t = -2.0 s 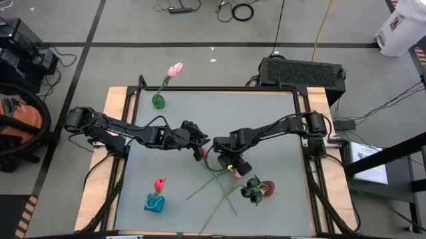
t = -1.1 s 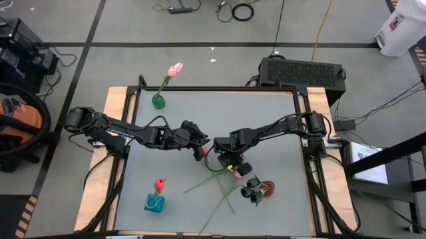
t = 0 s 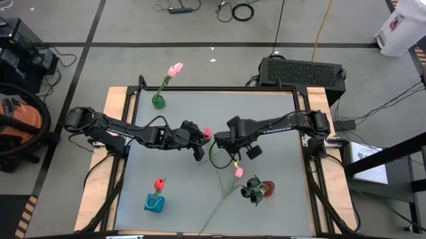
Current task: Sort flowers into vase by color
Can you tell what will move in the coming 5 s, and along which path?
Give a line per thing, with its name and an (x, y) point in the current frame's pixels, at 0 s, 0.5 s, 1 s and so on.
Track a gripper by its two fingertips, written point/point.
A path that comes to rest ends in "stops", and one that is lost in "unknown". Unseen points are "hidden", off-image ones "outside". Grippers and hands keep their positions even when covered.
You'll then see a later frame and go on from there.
red tulip with green stem: (232, 147) (239, 136) (251, 128) (252, 130) (254, 132) (243, 133) (233, 135) (229, 137) (227, 137) stops
red tulip with green stem: (214, 157) (206, 153) stops
robot's left gripper: (208, 136)/(209, 140) (208, 136)/(209, 140) (210, 136)/(211, 139) (214, 136)/(214, 141) (211, 131)/(211, 139) (211, 128)/(211, 135) (214, 127)/(214, 134) (218, 126)/(218, 134) (220, 135)/(220, 142) stops
robot's right gripper: (245, 138)/(245, 138) (252, 131)/(252, 131) (260, 123)/(260, 123) (268, 123)/(268, 123) (263, 128)/(263, 128) (248, 130)/(248, 130) (244, 129)/(244, 129) (243, 133)/(243, 133) (239, 132)/(239, 132) (237, 132)/(237, 132) (235, 132)/(235, 132)

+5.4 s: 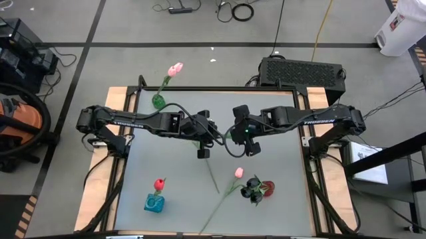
red tulip with green stem: (222, 137) (221, 137) (213, 127) (194, 124) (174, 121) (164, 123) (150, 131) (142, 134) (150, 135) (159, 137) (167, 140)
robot's left gripper: (219, 137)/(219, 137) (216, 136)/(216, 137) (208, 128)/(208, 128) (182, 118)/(182, 118) (160, 119)/(160, 119) (160, 126)/(160, 126) (155, 133)/(155, 134) (144, 140)/(144, 140) (154, 137)/(154, 137) (158, 145)/(158, 146) (164, 145)/(164, 146)
robot's right gripper: (235, 132)/(235, 132) (235, 131)/(234, 127) (250, 127)/(249, 122) (280, 125)/(279, 120) (279, 132)/(278, 127) (263, 134)/(263, 129) (247, 137)/(247, 133) (231, 140)/(231, 135) (219, 141)/(219, 136) (204, 147)/(204, 142) (187, 145)/(186, 141)

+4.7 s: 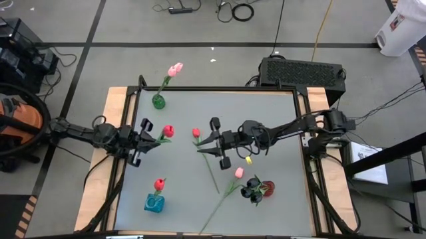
red tulip with green stem: (162, 138) (170, 141) (175, 143) (186, 144) (189, 145) (188, 146) (187, 147) (187, 147) (186, 148) (179, 149) (164, 151)
robot's left gripper: (161, 144)/(161, 145) (167, 146)/(167, 147) (172, 147)/(172, 148) (184, 150)/(184, 151) (185, 147)/(185, 149) (187, 149)/(186, 156) (188, 149)/(186, 157) (188, 150)/(186, 157) (187, 154)/(187, 155) (183, 149)/(183, 149) (164, 155)/(163, 155)
robot's right gripper: (198, 149)/(197, 145) (182, 144)/(181, 139) (181, 145)/(180, 140) (181, 148)/(180, 141) (180, 146)/(180, 145) (181, 148)/(181, 148) (181, 149)/(181, 149) (181, 149)/(181, 149) (181, 150)/(181, 148) (183, 153)/(182, 146) (191, 155)/(189, 148)

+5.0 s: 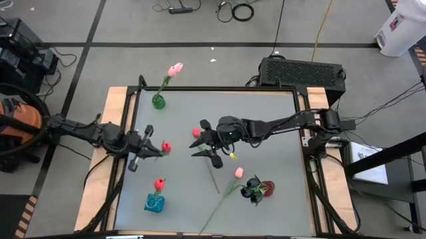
red tulip with green stem: (164, 151) (138, 159) (123, 164) (114, 172) (115, 183) (117, 193) (125, 197) (135, 197) (146, 195) (150, 206) (151, 207)
robot's left gripper: (164, 155)/(163, 155) (142, 162)/(142, 163) (124, 166)/(123, 167) (121, 185)/(120, 185) (123, 198)/(123, 198) (125, 199)/(124, 200) (132, 203)/(132, 204) (137, 205)/(136, 205) (149, 200)/(143, 203) (151, 195)/(143, 201) (164, 162)/(161, 169)
robot's right gripper: (191, 155)/(189, 148) (198, 158)/(196, 152) (198, 162)/(197, 155) stops

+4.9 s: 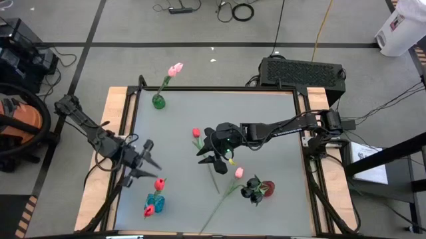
robot's left gripper: (161, 171)/(157, 178) (165, 135)/(167, 142) (168, 124)/(170, 130) (171, 120)/(174, 125) (176, 126)/(179, 131) (176, 126)/(179, 131) (177, 127)/(180, 132) (178, 133)/(181, 138) stops
robot's right gripper: (198, 162)/(197, 155) (198, 162)/(197, 155) (198, 162)/(197, 155) (198, 162)/(197, 155) (198, 161)/(197, 154) (197, 160)/(195, 154) (195, 159)/(195, 153) (199, 146)/(202, 143) (203, 141)/(206, 139) (203, 148)/(207, 146) (200, 153)/(203, 152)

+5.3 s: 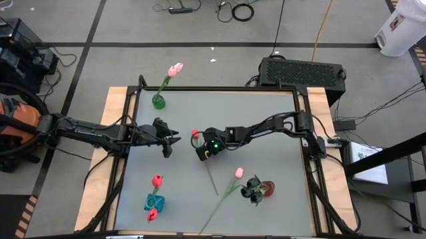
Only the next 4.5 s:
red tulip with green stem: (202, 154) (202, 156) (196, 148) (193, 125) (187, 124) (184, 135) (184, 135) (182, 135) stops
robot's left gripper: (178, 133)/(181, 139) (178, 133)/(181, 139) (181, 131)/(183, 137) (180, 129)/(181, 135) (177, 134)/(175, 141) (181, 135)/(179, 142) (185, 135)/(182, 142) (189, 136)/(187, 143) (188, 139)/(188, 140) (185, 140)/(185, 141)
robot's right gripper: (199, 155)/(202, 153) (201, 155)/(201, 155) (196, 149)/(196, 149) (196, 131)/(196, 131) (191, 129)/(191, 129) (188, 139)/(188, 139) (187, 141)/(187, 141) (187, 142)/(187, 142) (187, 142)/(188, 141) (188, 146)/(189, 140)

